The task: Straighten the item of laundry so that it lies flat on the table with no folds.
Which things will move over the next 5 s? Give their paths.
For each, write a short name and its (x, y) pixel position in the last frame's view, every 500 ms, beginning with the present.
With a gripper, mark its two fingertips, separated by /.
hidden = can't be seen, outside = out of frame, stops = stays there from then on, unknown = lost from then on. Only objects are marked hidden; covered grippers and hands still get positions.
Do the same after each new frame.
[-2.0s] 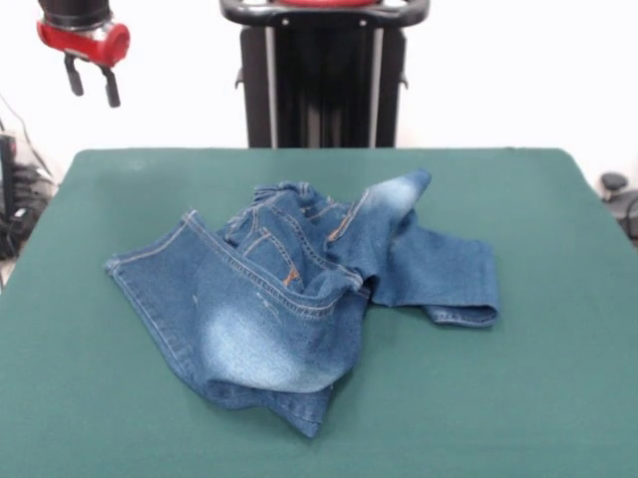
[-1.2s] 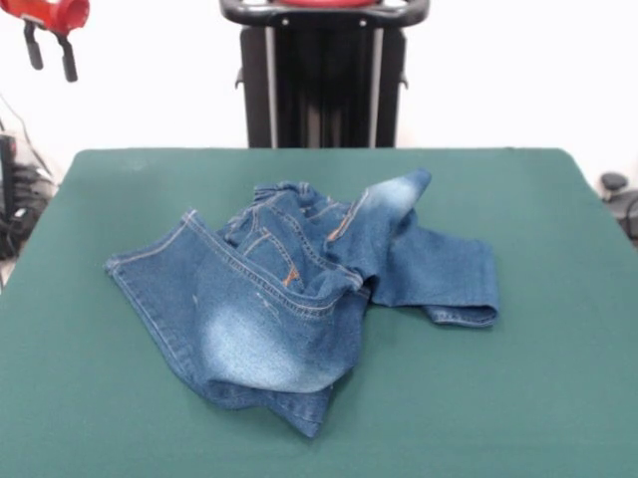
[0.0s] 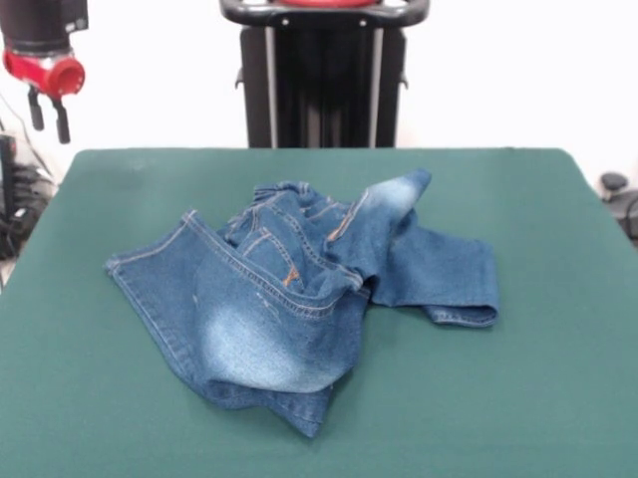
gripper: (63, 140)/(45, 129) (80, 171)/(61, 162) (88, 189)/(71, 179) (91, 204)/(73, 193) (90, 206)/(68, 193) (91, 206)/(67, 191) (124, 202)/(100, 190) (120, 169)/(93, 158) (120, 175)/(91, 164) (132, 210)/(104, 199) (109, 248)/(86, 233)

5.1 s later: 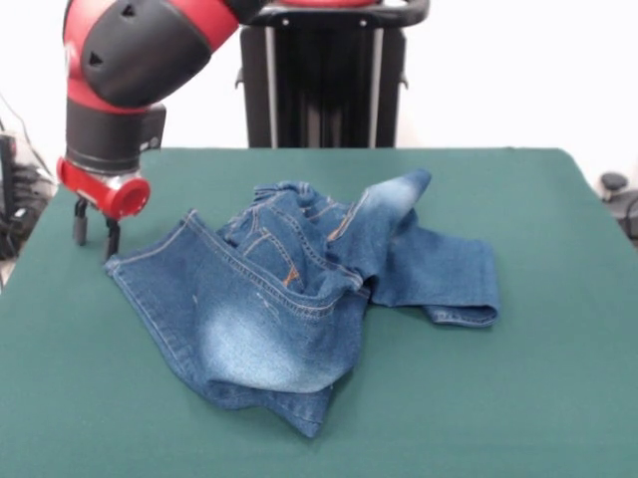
blue denim jeans: (299, 291) (299, 291) (299, 291) (299, 291) (299, 291) (299, 291) (297, 293) (290, 294) stops
gripper: (103, 256)/(82, 241) (93, 258)/(76, 243) (99, 253)/(78, 238) (115, 241)/(92, 227) (124, 232)/(98, 219) (141, 245)/(115, 232) (148, 266)/(124, 252) (105, 277)/(89, 265) (88, 266)/(88, 266) (86, 266)/(86, 266) (93, 261)/(93, 261)

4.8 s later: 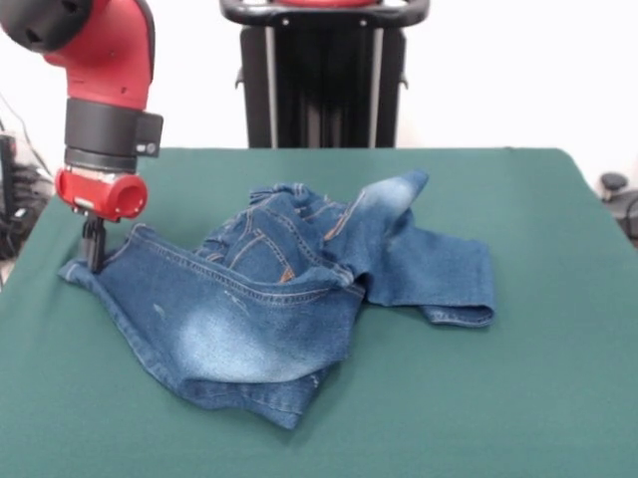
blue denim jeans: (284, 293) (288, 295) (292, 297) (289, 299) (287, 301) (281, 302) (274, 310) (273, 322) (275, 328) (276, 331) (267, 322)
gripper: (89, 265)/(89, 265) (105, 261)/(105, 261) (122, 263)/(122, 263) (109, 261)/(109, 261) (103, 264)/(103, 264) (95, 279)/(95, 279) (36, 293)/(36, 293) (28, 361)/(28, 361) (37, 383)/(37, 383) (66, 375)/(66, 375) (63, 288)/(63, 288)

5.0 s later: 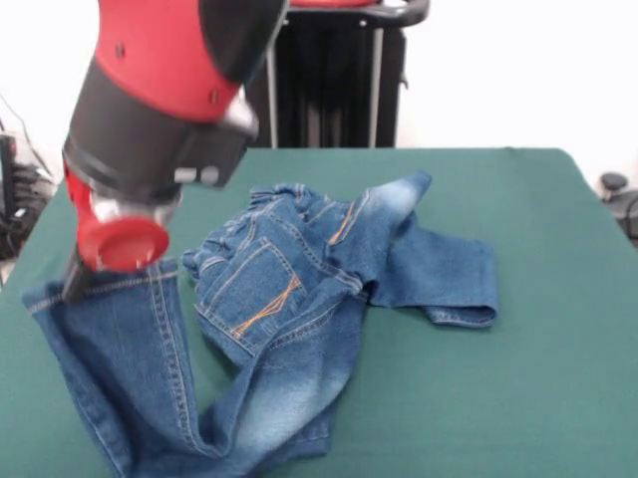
blue denim jeans: (267, 322) (257, 306) (256, 295) (256, 294) (267, 306) (287, 319) (293, 322) (291, 323) (289, 324) (293, 323) (286, 322)
gripper: (62, 283)/(62, 283) (51, 214)/(51, 214) (70, 175)/(70, 175) (69, 168)/(69, 168) (94, 234)/(94, 234) (195, 339)/(195, 339) (239, 374)/(239, 374) (204, 347)/(204, 347) (202, 349)/(202, 349) (223, 347)/(223, 347) (179, 314)/(179, 314)

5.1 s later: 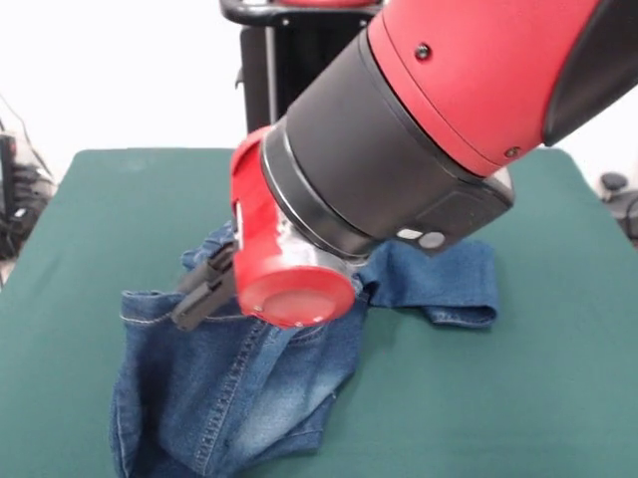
blue denim jeans: (284, 322) (277, 323) (273, 333) (289, 328) stops
gripper: (170, 308)/(170, 308) (132, 304)/(132, 304) (102, 363)/(123, 307) (178, 375)/(183, 319) (199, 269)/(177, 231) (46, 151)/(42, 131) (102, 119)/(93, 100) (191, 110)/(174, 94) (239, 115)/(217, 99) (253, 150)/(229, 134) (289, 222)/(259, 208)

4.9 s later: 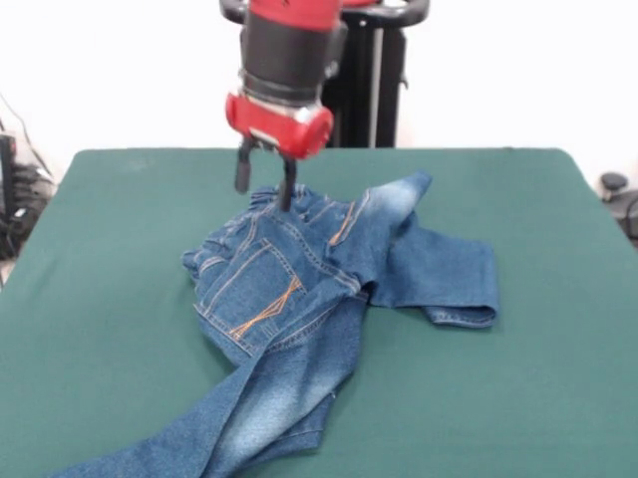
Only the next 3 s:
blue denim jeans: (292, 328) (291, 326) (289, 326) (284, 325) (268, 310) (239, 285) (231, 280)
gripper: (280, 210)/(251, 196) (309, 259)/(279, 247) (294, 272)/(266, 260) (270, 282)/(254, 262) (252, 249)/(246, 221) (226, 203)/(223, 175) (216, 196)/(213, 168)

